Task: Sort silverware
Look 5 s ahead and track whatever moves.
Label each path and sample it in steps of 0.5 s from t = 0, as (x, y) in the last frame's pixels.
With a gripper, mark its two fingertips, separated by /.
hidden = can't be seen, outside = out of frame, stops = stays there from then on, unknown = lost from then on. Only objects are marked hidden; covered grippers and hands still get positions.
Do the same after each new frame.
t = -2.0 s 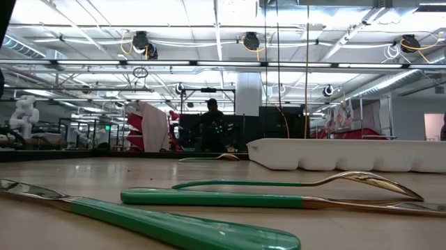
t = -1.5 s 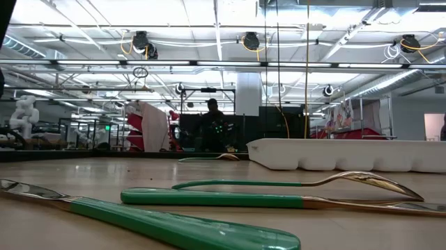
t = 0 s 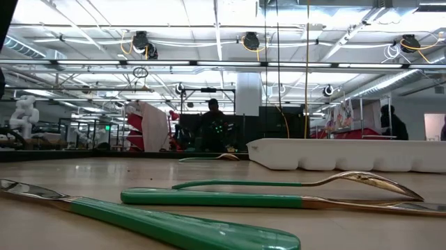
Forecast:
green-handled gold fork: hidden hidden hidden hidden hidden hidden hidden (347, 21) (339, 52) (329, 90) (319, 129)
robot's right gripper: outside outside outside outside outside outside outside outside (301, 19)/(301, 19) (298, 91)/(298, 91) (309, 120)/(309, 120)

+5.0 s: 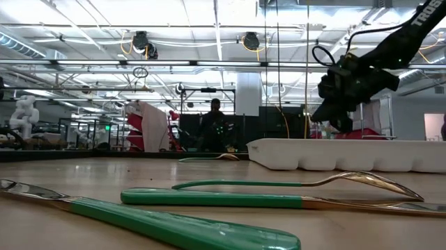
green-handled gold spoon: (298, 183) (298, 183) (298, 183) (298, 183) (298, 183) (298, 183) (298, 183) (298, 183) (298, 183) (297, 182) (321, 165)
robot's left gripper: outside outside outside outside outside outside (187, 3)/outside outside outside outside outside
robot's right gripper: (309, 120)/(309, 120) (316, 126)/(316, 126) (313, 147)/(313, 147) (310, 151)/(310, 151) (308, 147)/(309, 151) (300, 64)/(300, 70) (334, 32)/(325, 45) (298, 58)/(286, 73) (282, 101)/(269, 113) (333, 185)/(311, 182) (360, 203)/(358, 201)

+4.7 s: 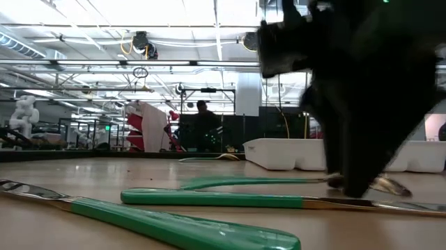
green-handled gold spoon: (297, 182) (338, 153) hidden hidden hidden hidden hidden hidden hidden hidden hidden
robot's right gripper: (349, 201)/(333, 190) (365, 186)/(365, 185) (323, 16)/(322, 16) outside outside outside outside outside outside outside outside

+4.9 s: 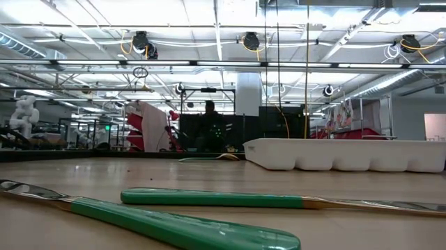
green-handled gold spoon: hidden hidden hidden hidden (268, 1) (267, 1) (267, 2) hidden hidden hidden (303, 39)
robot's left gripper: outside outside outside outside outside outside outside (209, 10)/outside (208, 13)/outside (202, 30)/(205, 4) (199, 24)/outside
robot's right gripper: outside outside outside outside/(284, 19) outside/(278, 16) outside/(278, 15) (277, 6)/(277, 6) outside outside outside (303, 27)/(303, 27)

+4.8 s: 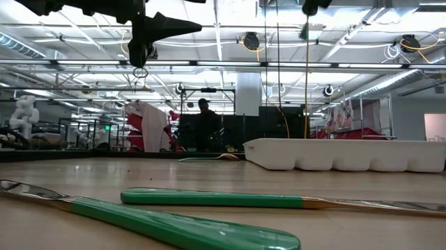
green-handled gold spoon: (305, 25) (297, 66) (289, 106) (292, 132) hidden hidden hidden hidden hidden hidden hidden
robot's left gripper: (200, 26)/outside (197, 20)/outside (194, 32)/(197, 5) (192, 42)/(195, 18) (195, 49)/(200, 27) (195, 59)/(201, 39) (195, 59)/(201, 39) (211, 54)/(221, 41) (214, 52)/(223, 48) (216, 105)/(227, 109) (220, 133)/(229, 138)
robot's right gripper: (308, 5)/(308, 6) (289, 55)/(289, 55) (282, 93)/(282, 93) (290, 126)/(290, 126) (279, 140)/(279, 140) (282, 146)/(281, 146) (280, 141)/(277, 145) (293, 64)/(289, 67) (363, 9)/(359, 15) outside/(371, 7) (370, 1)/(368, 8)

